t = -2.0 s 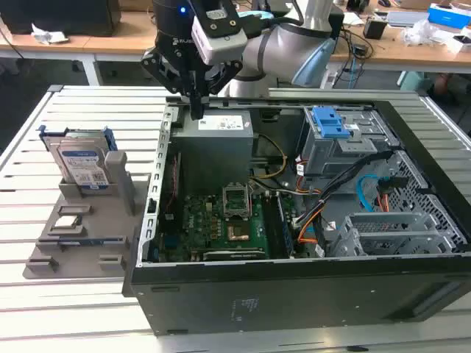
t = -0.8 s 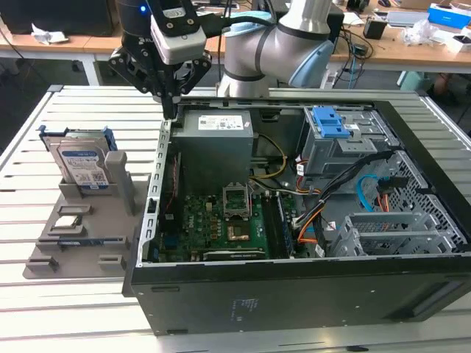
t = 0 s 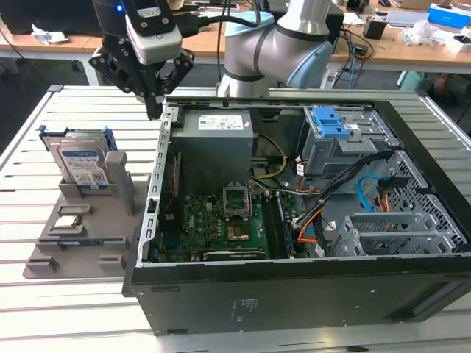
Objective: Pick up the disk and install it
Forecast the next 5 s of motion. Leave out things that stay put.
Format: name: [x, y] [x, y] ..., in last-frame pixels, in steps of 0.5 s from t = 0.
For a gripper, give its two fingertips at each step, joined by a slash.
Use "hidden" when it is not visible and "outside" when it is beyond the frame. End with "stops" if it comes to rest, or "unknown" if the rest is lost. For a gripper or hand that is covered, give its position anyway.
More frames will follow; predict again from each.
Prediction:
black two-finger robot gripper: [152, 119]/[158, 119] [145, 119]/[151, 119] [135, 119]/[141, 119] [124, 119]/[129, 119] [116, 119]/[122, 119] [108, 119]/[114, 119] [100, 119]/[106, 119] [92, 119]/[98, 119] [84, 119]/[89, 119] [74, 119]/[80, 118] [62, 119]/[68, 118]

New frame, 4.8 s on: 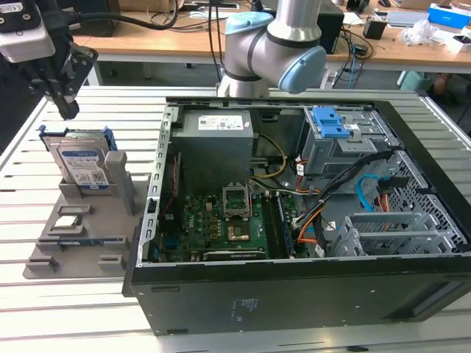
black two-finger robot gripper: [66, 119]/[72, 118] [57, 119]/[63, 118] [49, 119]/[55, 118] [43, 119]/[49, 118] [35, 119]/[41, 118] [27, 119]/[33, 118] [20, 119]/[25, 118] [12, 119]/[18, 118] outside outside outside

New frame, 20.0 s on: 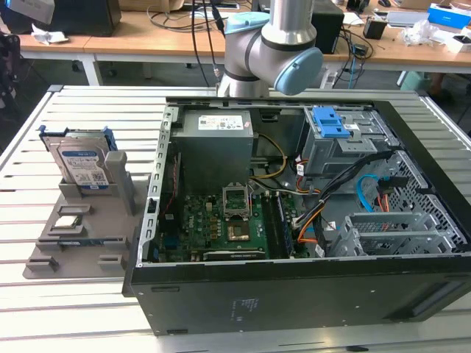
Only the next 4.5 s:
black two-finger robot gripper: [17, 119]/[21, 116] [17, 119]/[21, 116] [16, 120]/[21, 115] [14, 123]/[22, 111] [12, 126]/[23, 108] [10, 129]/[25, 105] [9, 132]/[27, 101] [11, 132]/[29, 101] [14, 132]/[32, 101] [17, 132]/[35, 101]

